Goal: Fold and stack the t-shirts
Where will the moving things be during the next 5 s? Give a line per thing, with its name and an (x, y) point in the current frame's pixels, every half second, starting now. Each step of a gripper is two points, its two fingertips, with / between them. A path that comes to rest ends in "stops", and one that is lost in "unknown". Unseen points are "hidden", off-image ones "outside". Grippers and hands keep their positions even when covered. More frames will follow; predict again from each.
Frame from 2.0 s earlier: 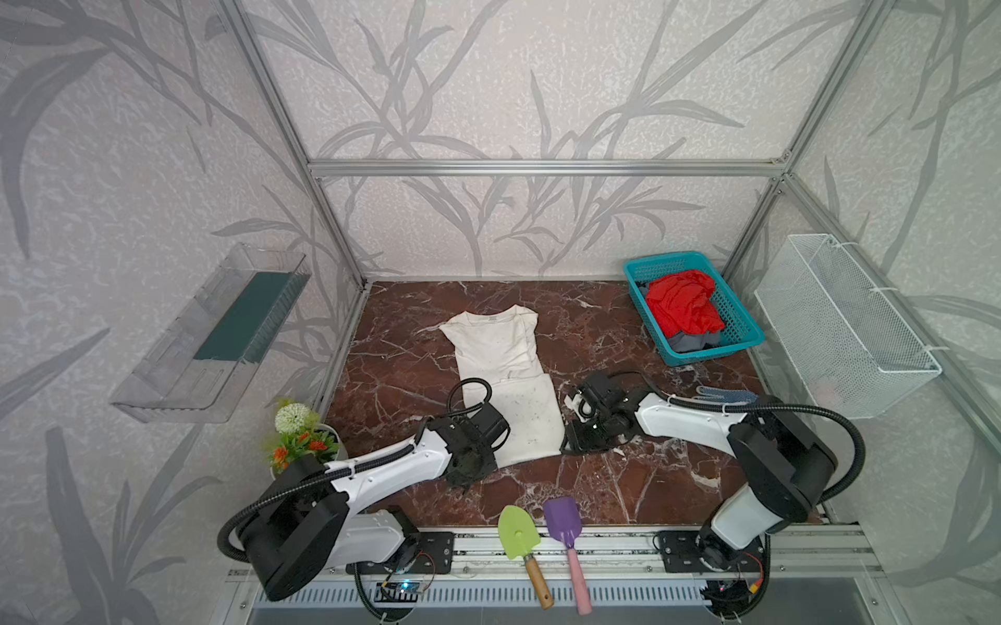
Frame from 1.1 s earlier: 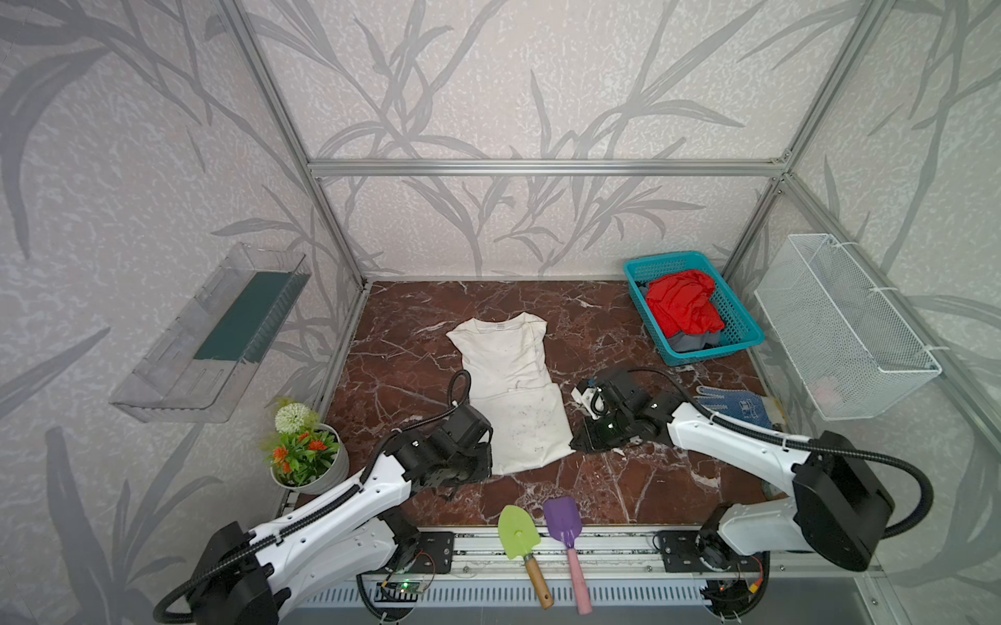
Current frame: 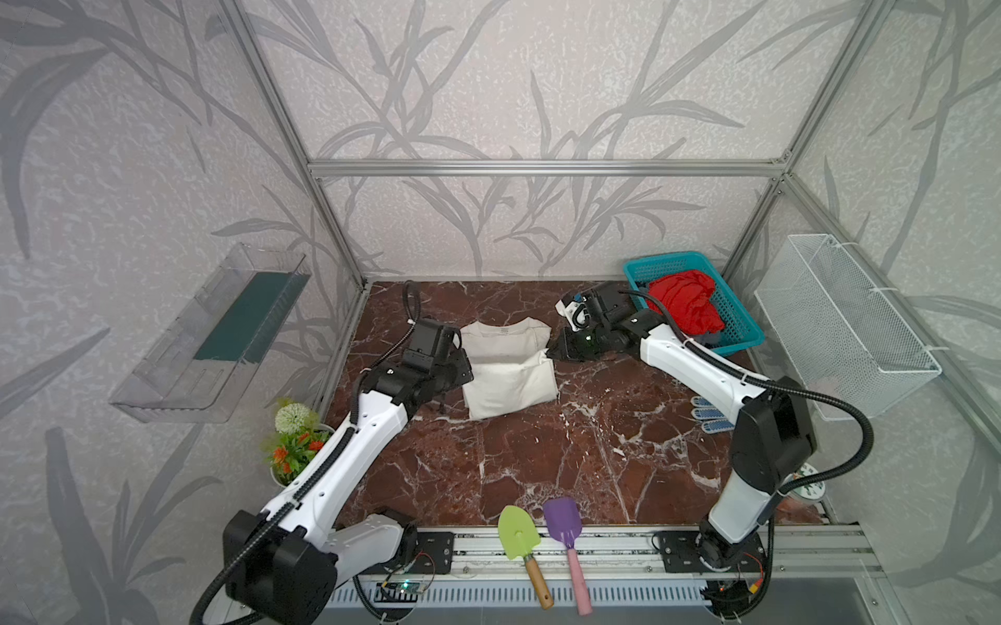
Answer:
white t-shirt: (507, 369) (506, 363) (505, 360) (506, 361) (507, 363) (507, 364) (522, 385) (529, 394) stops
robot's left gripper: (461, 367)/(461, 367) (461, 330)/(461, 330) (462, 329)/(462, 329) (459, 327)/(470, 321) (479, 330)/(488, 324) (481, 333)/(490, 328) (507, 360)/(516, 357) (491, 359)/(503, 356) stops
robot's right gripper: (548, 354)/(548, 354) (540, 325)/(540, 325) (537, 323)/(537, 323) (532, 325)/(542, 328) (514, 316)/(522, 318) (518, 323)/(526, 325) (544, 356)/(553, 358) (563, 357)/(574, 359) (563, 367)/(574, 370) (563, 369)/(564, 369) (561, 361)/(562, 361)

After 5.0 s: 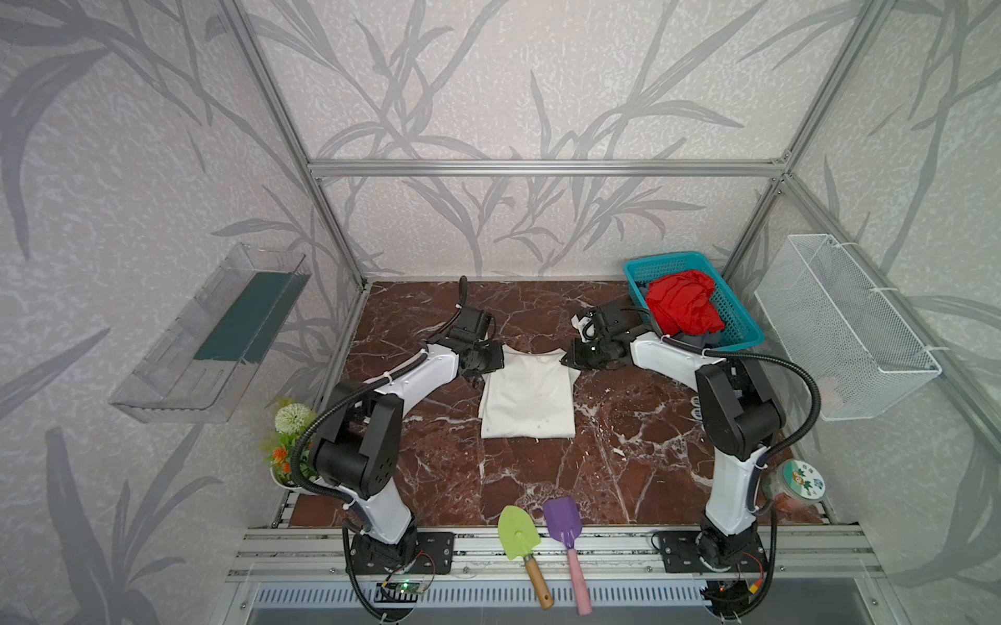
robot's left gripper: (497, 358)/(497, 358) (494, 350)/(494, 350) (490, 353)/(491, 353) (493, 340)/(502, 338) (494, 351)/(502, 348) (494, 352)/(502, 349) (495, 376)/(502, 373) (509, 397)/(516, 395) (507, 420)/(514, 419) (496, 424)/(504, 423) (458, 403)/(469, 399)
robot's right gripper: (562, 362)/(562, 362) (556, 345)/(557, 345) (563, 353)/(564, 354) (545, 340)/(554, 341) (549, 353)/(557, 355) (557, 352)/(565, 354) (556, 383)/(564, 385) (554, 388)/(563, 390) (560, 416)/(568, 419) (551, 406)/(560, 407) (511, 419)/(519, 420)

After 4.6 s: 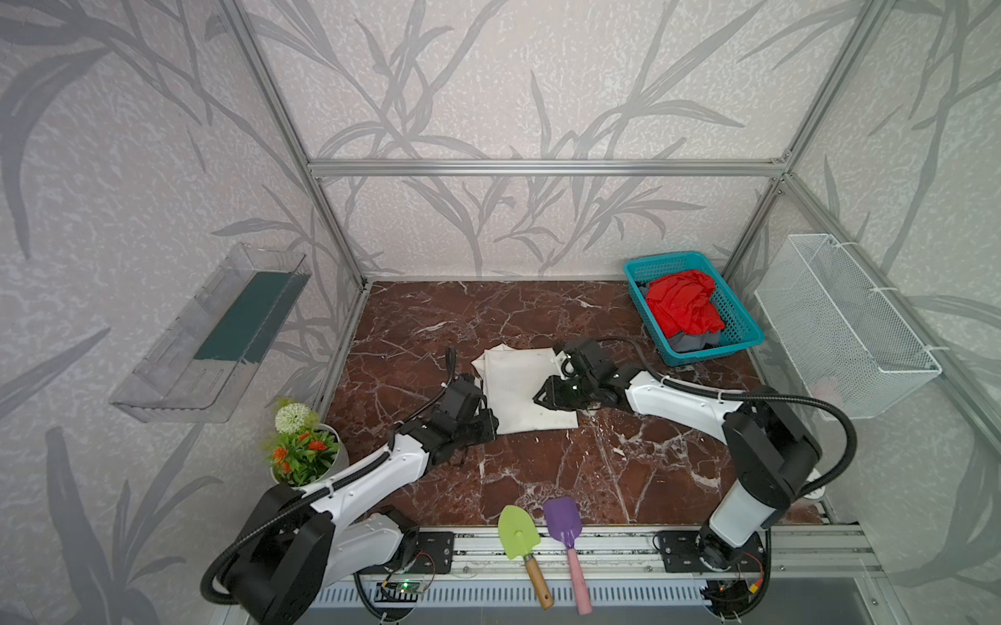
white t-shirt: (526, 389) (527, 389) (529, 389) (530, 389) (520, 373) (503, 347) (470, 325) (431, 328) (423, 328) stops
robot's left gripper: (491, 422)/(499, 420) (455, 402)/(467, 397) (477, 386)/(496, 379) (494, 376)/(502, 373) (499, 359)/(500, 359) (493, 326)/(493, 326) (449, 295)/(449, 295) (402, 310)/(403, 310) (383, 311)/(401, 306) (403, 349)/(425, 338) (383, 393)/(423, 378)
robot's right gripper: (534, 401)/(542, 402) (511, 420)/(519, 421) (511, 420)/(518, 421) (511, 419)/(519, 421) (521, 394)/(548, 393) (567, 389)/(599, 387) (568, 392)/(600, 390) (570, 394)/(602, 392) (574, 397)/(606, 396) (619, 384)/(652, 391) (659, 393)/(697, 400)

